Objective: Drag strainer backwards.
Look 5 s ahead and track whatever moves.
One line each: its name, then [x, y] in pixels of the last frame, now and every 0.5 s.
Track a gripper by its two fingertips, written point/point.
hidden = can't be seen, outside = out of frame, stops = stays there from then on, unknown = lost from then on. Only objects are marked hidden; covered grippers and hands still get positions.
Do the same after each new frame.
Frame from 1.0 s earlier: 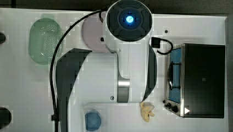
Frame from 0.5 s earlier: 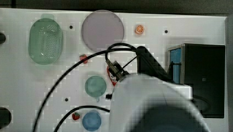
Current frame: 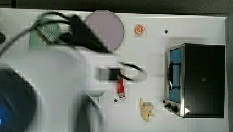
green oval strainer: [46, 41] [46, 41] [46, 41] [46, 41] [46, 41] [48, 44] [47, 48] [47, 54] [47, 63] [47, 75] [47, 87]
gripper: [97, 66]/[75, 43] [43, 73]/[31, 56] [32, 72]/[28, 53] [37, 51]/[38, 34] [55, 54]/[56, 39] [47, 61]/[48, 47] [43, 65]/[43, 51] [48, 73]/[47, 58] [45, 83]/[44, 68] [42, 96]/[41, 81] [42, 108]/[41, 93]

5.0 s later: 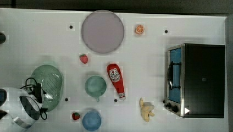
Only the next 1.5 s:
green oval strainer: [47, 88] [46, 95] [46, 99] [45, 103]
gripper: [42, 109]/[41, 94] [38, 120]/[37, 104] [36, 126]/[34, 110] [31, 96]/[28, 78]

